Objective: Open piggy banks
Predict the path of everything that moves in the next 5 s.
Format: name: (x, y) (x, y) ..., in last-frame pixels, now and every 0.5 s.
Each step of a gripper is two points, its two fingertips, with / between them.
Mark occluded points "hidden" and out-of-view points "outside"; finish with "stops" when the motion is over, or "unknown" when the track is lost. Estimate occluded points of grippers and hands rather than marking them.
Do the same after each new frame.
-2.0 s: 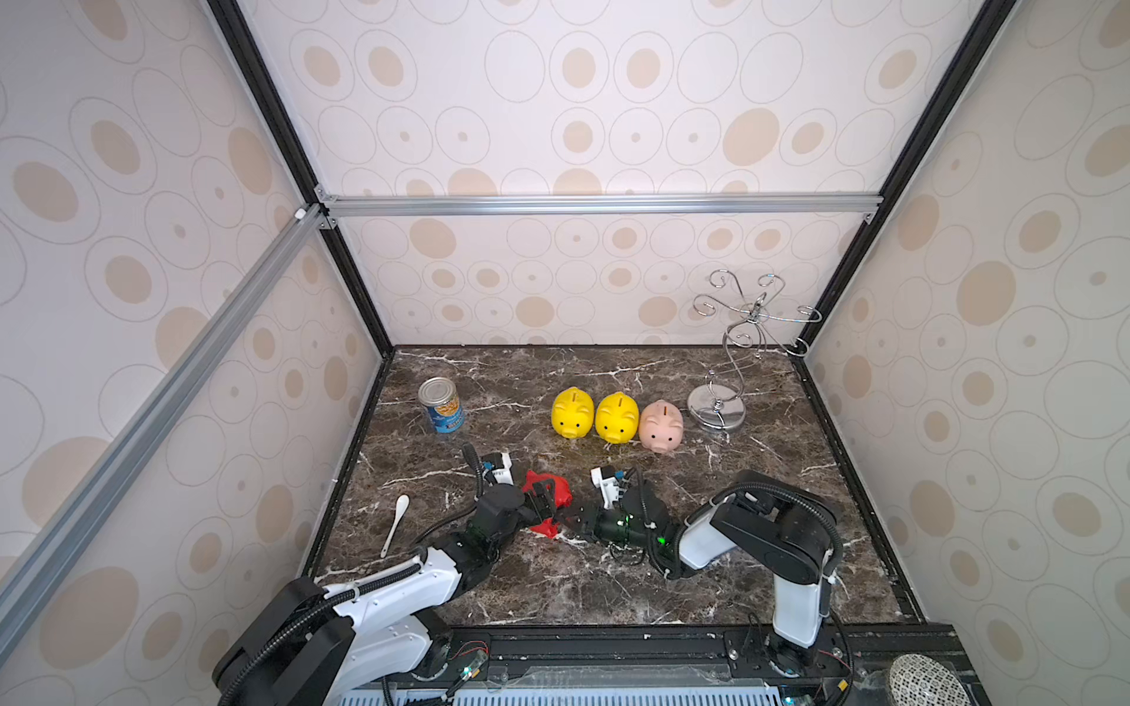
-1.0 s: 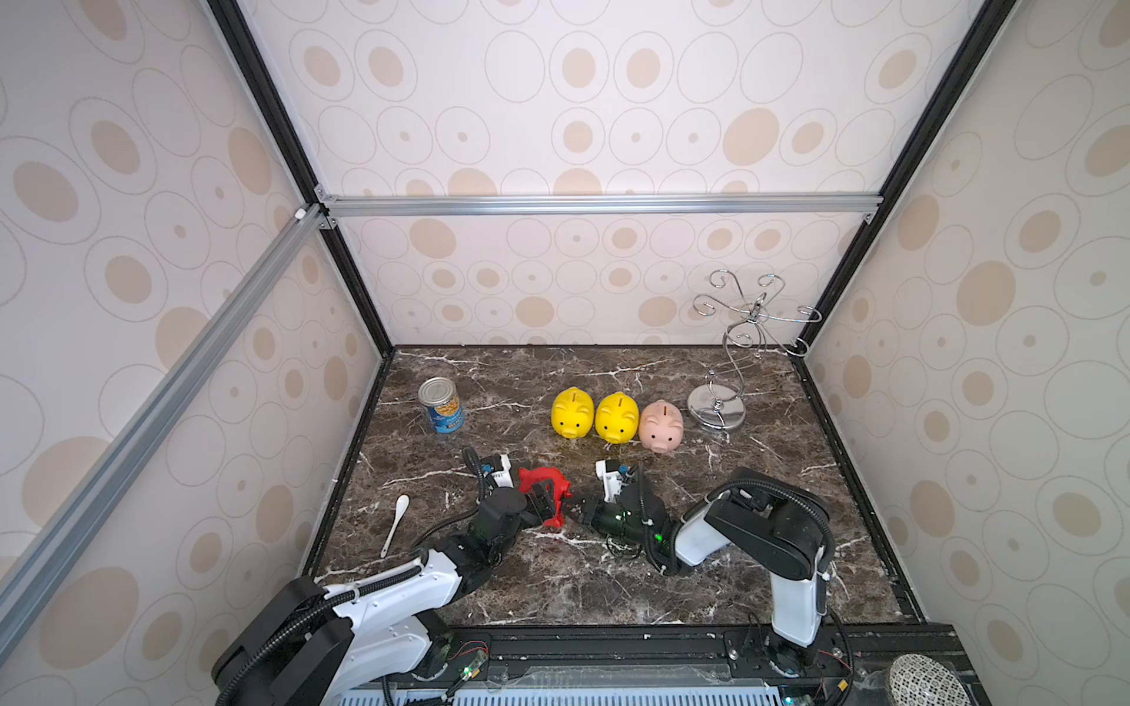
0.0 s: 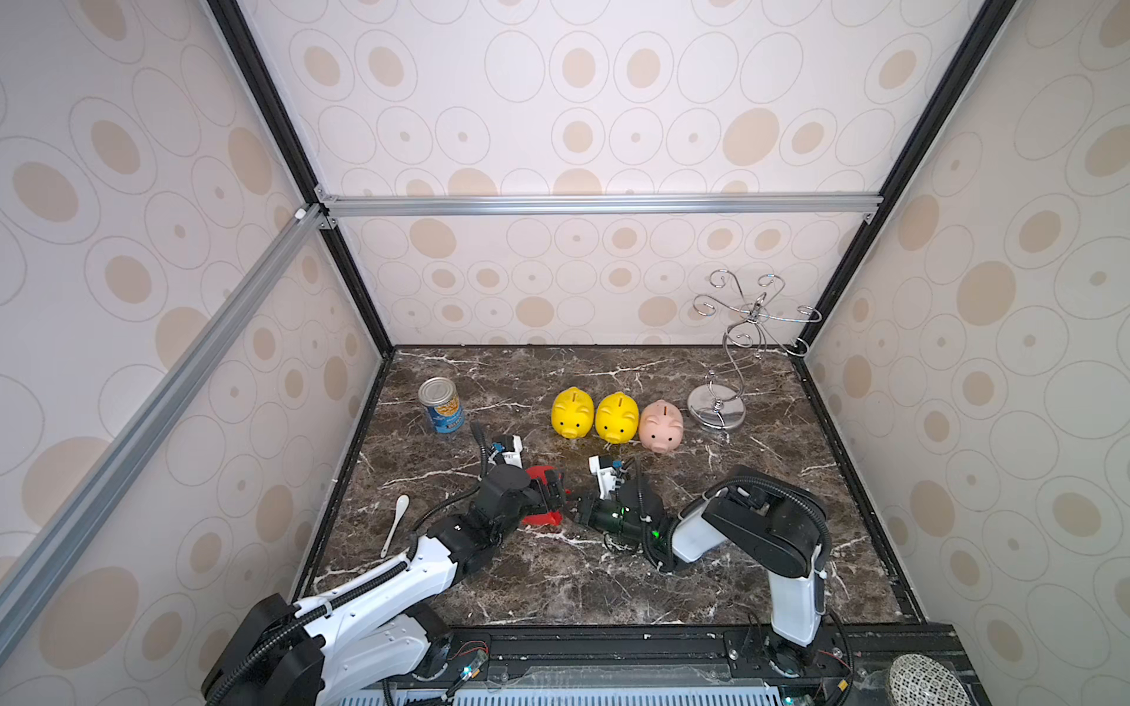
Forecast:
black round plug: (561, 503) (560, 504) (560, 505) (561, 505) hidden (558, 512) (555, 516) (551, 521) (549, 532) (549, 542) (549, 542)
robot's left gripper: (524, 479)/(563, 470) (504, 479)/(542, 467) (524, 477)/(556, 468) (530, 471)/(562, 464) (535, 469)/(568, 464) (537, 469)/(570, 465) (542, 469)/(574, 465) (541, 468)/(573, 463) (533, 466)/(566, 458) (520, 469)/(557, 458) (504, 461)/(543, 448)
robot's right gripper: (553, 503)/(553, 503) (554, 505)/(554, 505) (552, 503)/(552, 503) (555, 501)/(555, 501) (554, 507)/(554, 507) (553, 508)/(553, 508) (540, 515)/(540, 515) (550, 515)/(550, 515) (576, 527)/(576, 527) (568, 510)/(586, 493) (571, 496)/(589, 482)

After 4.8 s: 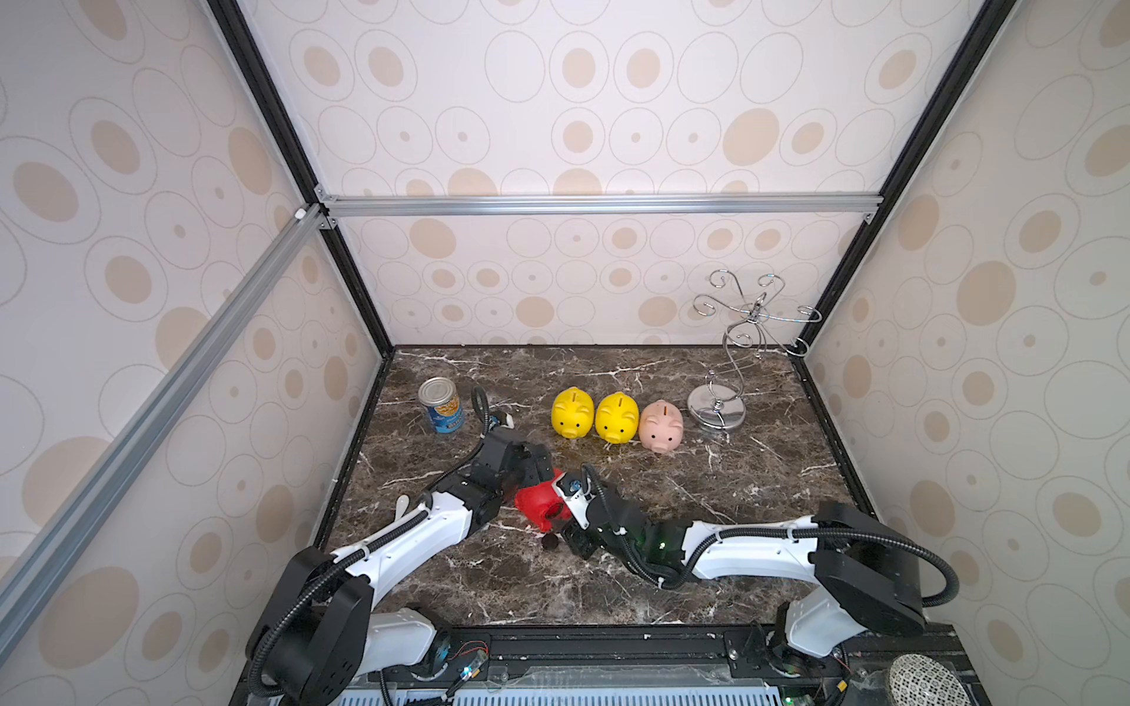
robot's left gripper: (509, 465)/(548, 452) (503, 467)/(542, 454) (499, 468)/(538, 456) (500, 467)/(540, 455) (517, 462)/(553, 454) (533, 457)/(566, 454) (530, 456)/(561, 452) (513, 456)/(544, 450) (501, 464)/(531, 456) (497, 467)/(527, 458) (490, 472)/(520, 460)
robot's right gripper: (553, 519)/(572, 499) (585, 472)/(603, 461) (558, 517)/(581, 495) (569, 501)/(597, 480) (576, 494)/(600, 475) (584, 515)/(600, 500) (566, 534)/(577, 519) (557, 521)/(565, 510) (557, 516)/(564, 507) (558, 510)/(563, 505) (559, 502)/(564, 496)

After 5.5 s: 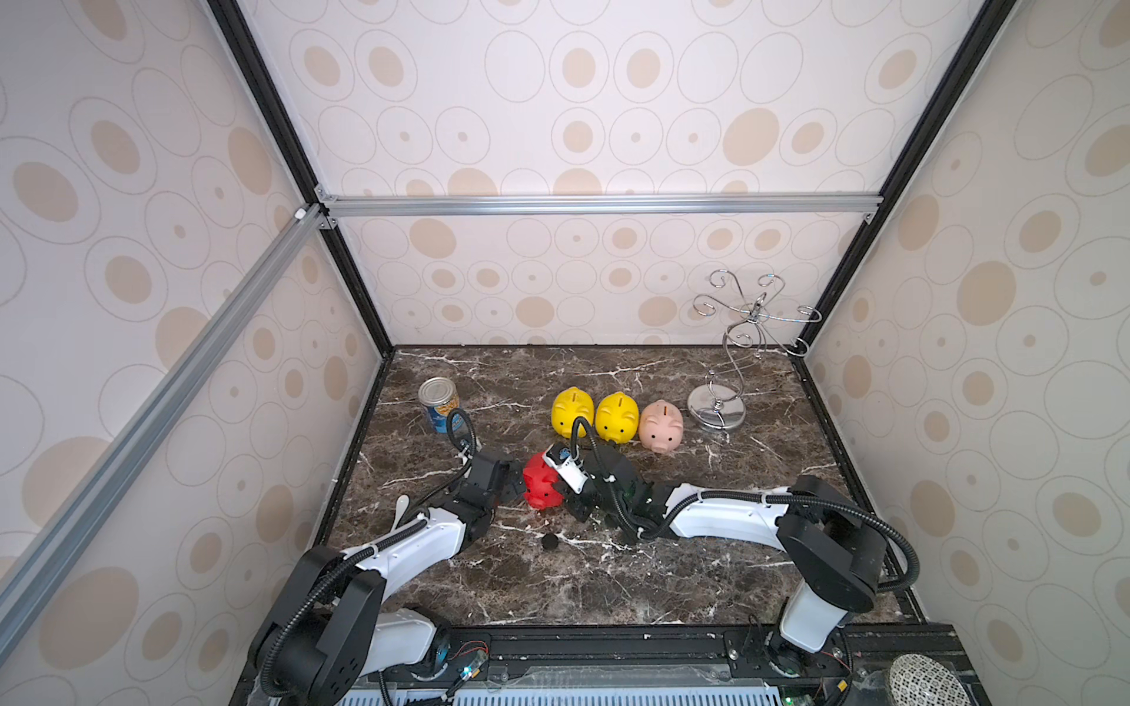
red piggy bank: (544, 480) (551, 480) (552, 479) (538, 463) (530, 438) (531, 424) stops
robot's left gripper: (478, 487)/(516, 469) (492, 465)/(532, 452) (534, 471)/(577, 477) (511, 460)/(549, 458) (508, 420)/(545, 416) (507, 395)/(548, 392) (459, 432)/(505, 420) (423, 472)/(471, 463) (418, 467)/(464, 460) (420, 437)/(464, 431) (423, 439)/(467, 434)
robot's right gripper: (551, 484)/(556, 478) (556, 473)/(568, 458) (626, 457)/(662, 439) (631, 462)/(668, 443) (643, 466)/(681, 447) (649, 463)/(692, 442) (677, 453)/(725, 437) (713, 448)/(759, 440) (716, 454)/(759, 451) (715, 435)/(756, 433) (712, 441)/(752, 439)

